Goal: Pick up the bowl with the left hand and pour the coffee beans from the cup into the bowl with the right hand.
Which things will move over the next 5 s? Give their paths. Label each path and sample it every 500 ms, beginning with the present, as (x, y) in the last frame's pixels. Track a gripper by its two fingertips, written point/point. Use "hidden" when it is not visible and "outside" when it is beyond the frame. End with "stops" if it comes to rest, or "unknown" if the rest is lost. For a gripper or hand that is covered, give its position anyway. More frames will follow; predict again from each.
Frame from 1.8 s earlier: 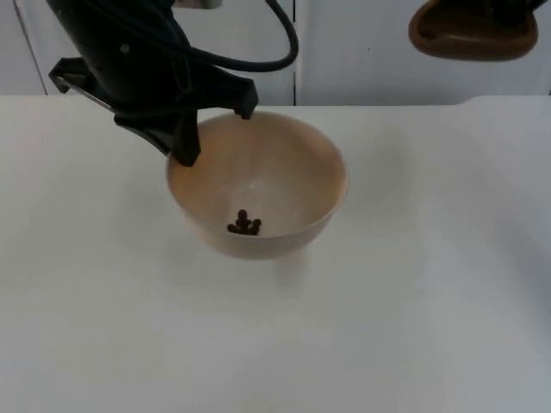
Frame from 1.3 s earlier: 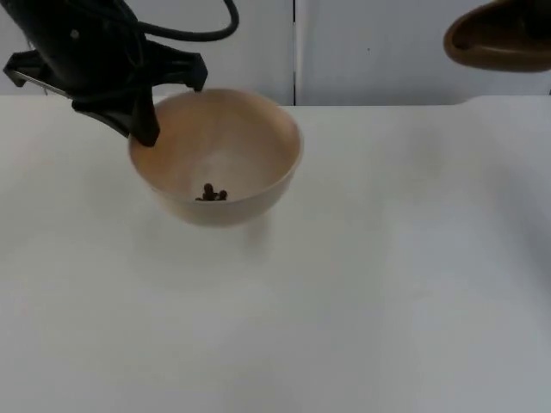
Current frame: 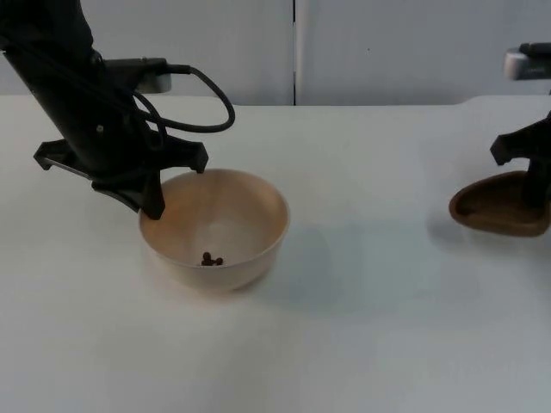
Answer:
brown wooden cup: (503, 205) (490, 231) (486, 240) stops
robot's left gripper: (156, 211)/(157, 211) (157, 211)/(158, 211) (157, 214)/(158, 214) (157, 214)/(158, 214) (137, 213)/(179, 215) (123, 142)/(178, 143) outside outside outside stops
robot's right gripper: (531, 194)/(542, 193) (515, 229)/(524, 228) (513, 231)/(522, 231) (510, 231)/(520, 231) (499, 235)/(532, 233) (509, 148)/outside outside outside outside outside outside

